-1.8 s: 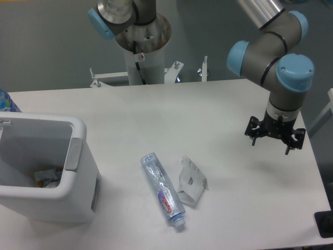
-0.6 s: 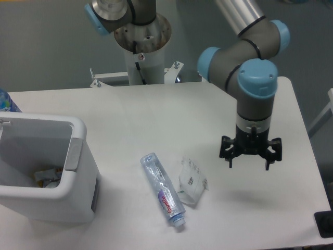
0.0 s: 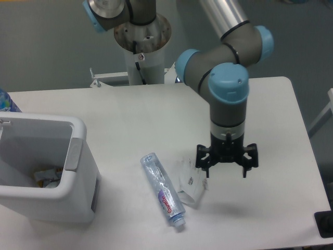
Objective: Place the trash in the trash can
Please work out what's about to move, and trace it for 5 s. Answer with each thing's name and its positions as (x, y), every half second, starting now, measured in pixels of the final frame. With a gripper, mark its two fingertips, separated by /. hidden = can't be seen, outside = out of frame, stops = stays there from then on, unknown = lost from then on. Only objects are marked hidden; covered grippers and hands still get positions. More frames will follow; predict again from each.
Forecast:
white plastic wrapper: (192, 182) (192, 182) (192, 182) (192, 182) (192, 182) (190, 188) (194, 193) (202, 195) (164, 183) (113, 168) (62, 162)
clear plastic bottle: (163, 190) (163, 190) (163, 190) (163, 190) (163, 190) (159, 192) (152, 195) (145, 197) stops
gripper: (245, 175)/(211, 175) (228, 179)/(196, 177) (219, 178)/(189, 176) (211, 173)/(182, 170) (203, 172)/(177, 167) (190, 173)/(190, 173) (199, 178)/(199, 178) (208, 180)/(208, 180) (177, 172)/(177, 172) (129, 158)/(129, 158) (68, 141)/(68, 141)

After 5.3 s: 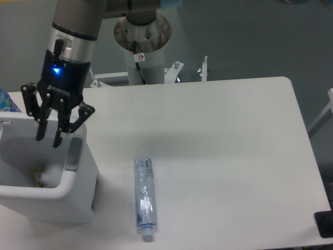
white plastic wrapper: (52, 174) (44, 174) stops
clear plastic bottle: (145, 197) (145, 197) (145, 197) (145, 197) (145, 197) (145, 197) (146, 197) (147, 196) (145, 192) (143, 183) (140, 175)
gripper: (67, 145)/(31, 131) (100, 156)/(58, 143) (178, 196)/(140, 192) (186, 215)/(152, 214) (180, 226)/(149, 226) (170, 231)/(140, 232) (167, 231)/(139, 232) (155, 232)/(149, 232) (151, 230)/(150, 230) (158, 223)/(158, 223) (146, 212)/(145, 211)

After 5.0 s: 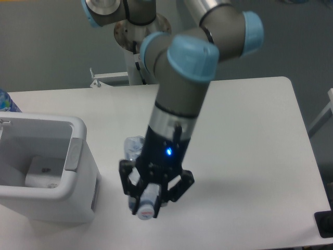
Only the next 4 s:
clear plastic bottle: (140, 175) (104, 165) (61, 147) (28, 138) (17, 149) (19, 154) (53, 154) (56, 157) (58, 159)
gripper: (146, 212)/(145, 211) (105, 190)/(104, 189) (63, 154)/(61, 154) outside outside outside (8, 188)/outside (153, 197)/(111, 185) (244, 185)/(206, 183)

